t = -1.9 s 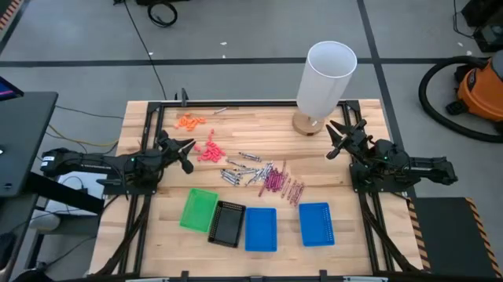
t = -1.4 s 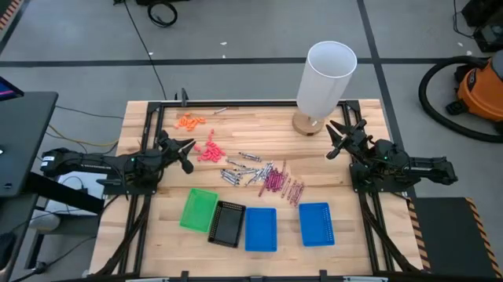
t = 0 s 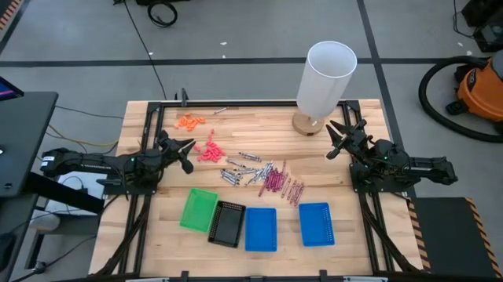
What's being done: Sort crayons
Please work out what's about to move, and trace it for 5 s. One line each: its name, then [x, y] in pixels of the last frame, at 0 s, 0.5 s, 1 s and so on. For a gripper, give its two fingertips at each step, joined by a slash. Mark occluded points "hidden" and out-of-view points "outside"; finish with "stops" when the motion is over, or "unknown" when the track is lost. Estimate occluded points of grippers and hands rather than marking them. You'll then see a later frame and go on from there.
robot's left gripper: [194, 140]/[196, 142] [192, 131]/[194, 134] [191, 130]/[193, 132] [195, 131]/[196, 133] [211, 134]/[212, 136] [219, 131]/[223, 136] [222, 130]/[227, 138] [222, 127]/[227, 134] [222, 127]/[227, 134] [220, 123]/[225, 129] [228, 133]/[233, 139]
robot's right gripper: [326, 125]/[330, 121] [327, 124]/[330, 121] [328, 125]/[331, 121] [323, 130]/[325, 127] [311, 130]/[312, 128] [293, 132]/[294, 130] [274, 140]/[275, 136] [264, 152]/[265, 146] [273, 155]/[274, 148] [277, 151]/[278, 145] [275, 161]/[276, 155]

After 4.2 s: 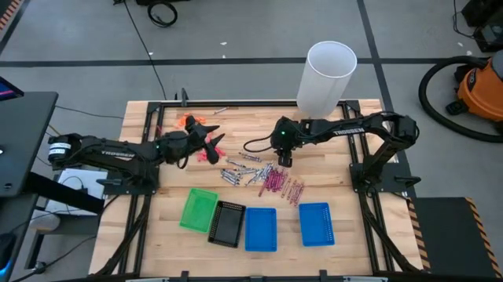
pink crayon: [284, 170] [284, 170] hidden hidden hidden hidden hidden hidden hidden hidden [262, 186]
robot's left gripper: [220, 126]/[225, 133] [222, 125]/[227, 131] [230, 137]/[234, 143] [232, 137]/[236, 143] [233, 136]/[237, 143] [234, 137]/[238, 144] [234, 137]/[237, 144] [234, 137]/[237, 144] [233, 137]/[237, 145] [233, 137]/[237, 145] [239, 144]/[242, 152]
robot's right gripper: [274, 153]/[275, 147] [280, 155]/[281, 148] [279, 166]/[281, 159] [284, 161]/[288, 155] [283, 163]/[289, 159] [283, 164]/[289, 161] [283, 165]/[289, 162] [283, 165]/[286, 164] [283, 165]/[284, 164] [273, 166]/[273, 165] [258, 191]/[258, 189]

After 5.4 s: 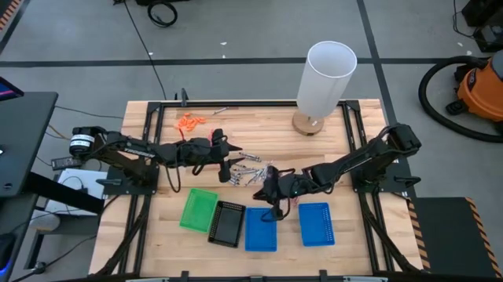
robot's right gripper: [254, 199]/[254, 197] [260, 204]/[260, 203] [288, 206]/[288, 205] [308, 218]/[309, 217] [311, 213]/[314, 209] [301, 191]/[304, 187] [287, 187]/[287, 182] [285, 189]/[285, 184] [286, 187]/[286, 184] [287, 185]/[287, 184] [290, 192]/[290, 190]

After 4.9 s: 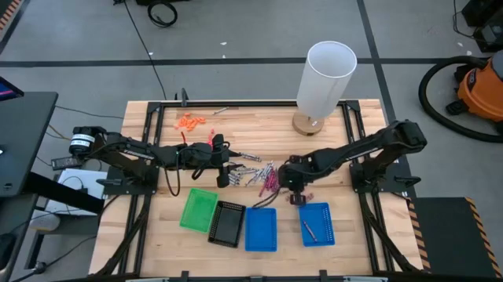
robot's right gripper: [288, 188]/[288, 187] [303, 208]/[303, 207] [311, 220]/[313, 219] [310, 211]/[314, 207] [293, 192]/[295, 188] [283, 195]/[283, 191] [282, 196]/[282, 193] [285, 194]/[284, 192] [285, 189]/[285, 187] [287, 187]/[287, 186] [291, 198]/[291, 196]

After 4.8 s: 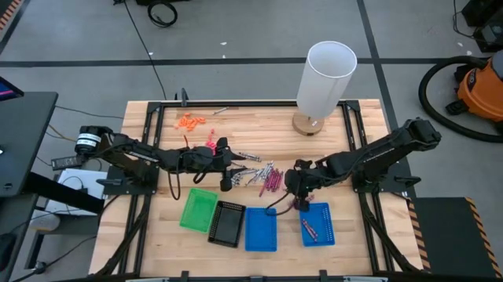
robot's left gripper: [247, 159]/[248, 168] [246, 159]/[247, 168] [246, 157]/[247, 166] [247, 160]/[248, 170] [243, 159]/[244, 168] [244, 152]/[245, 161] [243, 139]/[246, 147] [243, 140]/[246, 148] [249, 145]/[251, 152] [251, 144]/[253, 152] [252, 150]/[253, 157]
robot's right gripper: [288, 192]/[288, 191] [299, 208]/[300, 207] [310, 220]/[312, 218] [307, 210]/[310, 205] [290, 186]/[292, 181] [276, 168]/[277, 164] [273, 159]/[274, 155] [273, 155]/[274, 151] [280, 149]/[281, 144] [278, 149]/[280, 145] [279, 156]/[280, 152]

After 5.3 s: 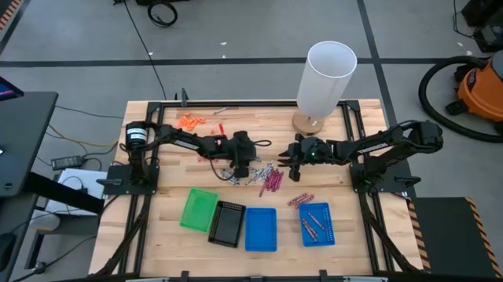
gray crayon: [249, 156] [249, 156] [249, 156] [249, 156] [250, 155] [248, 156] [240, 167] [231, 178] [224, 194] [221, 211] [225, 214]
robot's left gripper: [253, 153]/[253, 159] [254, 151]/[254, 157] [253, 149]/[254, 155] [251, 150]/[251, 156] [248, 154]/[248, 155] [249, 154]/[249, 154] [243, 154]/[244, 154] [232, 178]/[233, 179] [221, 196]/[222, 196] [220, 212]/[220, 213] [223, 215]/[223, 215]
robot's right gripper: [278, 160]/[279, 156] [277, 161]/[278, 157] [277, 161]/[278, 157] [276, 163]/[277, 158] [275, 164]/[275, 159] [277, 164]/[277, 159] [278, 165]/[279, 160] [274, 161]/[276, 156] [275, 162]/[276, 157] [274, 167]/[275, 162] [274, 171]/[274, 166]

